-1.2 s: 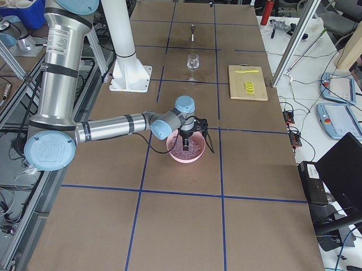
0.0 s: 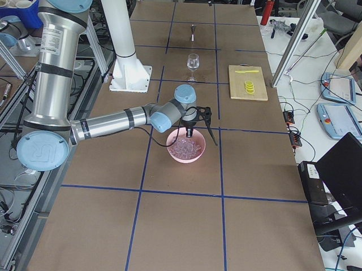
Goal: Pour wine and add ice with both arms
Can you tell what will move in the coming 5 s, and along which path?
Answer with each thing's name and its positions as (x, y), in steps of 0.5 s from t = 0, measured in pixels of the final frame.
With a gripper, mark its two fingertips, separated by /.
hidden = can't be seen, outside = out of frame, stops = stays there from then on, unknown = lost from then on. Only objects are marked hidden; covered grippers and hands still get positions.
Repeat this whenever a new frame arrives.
clear ice cube: (189, 138) (191, 107) (194, 76) (194, 60) (191, 56) (191, 56) (192, 59) (192, 63) (193, 67) stops
robot's left gripper: (211, 1)/(210, 5) (211, 1)/(209, 5) (211, 1)/(210, 5) (212, 1)/(210, 5) (212, 1)/(210, 5) (212, 1)/(210, 5) (212, 1)/(210, 4) (212, 1)/(210, 5) outside/(212, 4) outside outside
robot's right gripper: (193, 127)/(193, 131) (208, 95)/(208, 100) (204, 65)/(204, 69) (198, 49)/(197, 52) (196, 48)/(195, 52) (195, 49)/(193, 53) (196, 46)/(192, 58) (206, 68)/(203, 82) (223, 109)/(224, 123) (232, 153)/(237, 170) (228, 162)/(235, 180)

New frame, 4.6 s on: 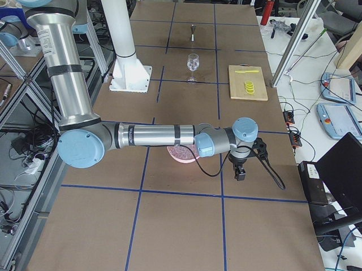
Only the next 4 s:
robot's right gripper: (231, 159)/(237, 176) (229, 163)/(236, 181) (228, 164)/(235, 182) (222, 161)/(229, 178) (221, 154)/(228, 170) (207, 148)/(215, 164) (199, 146)/(206, 162) stops

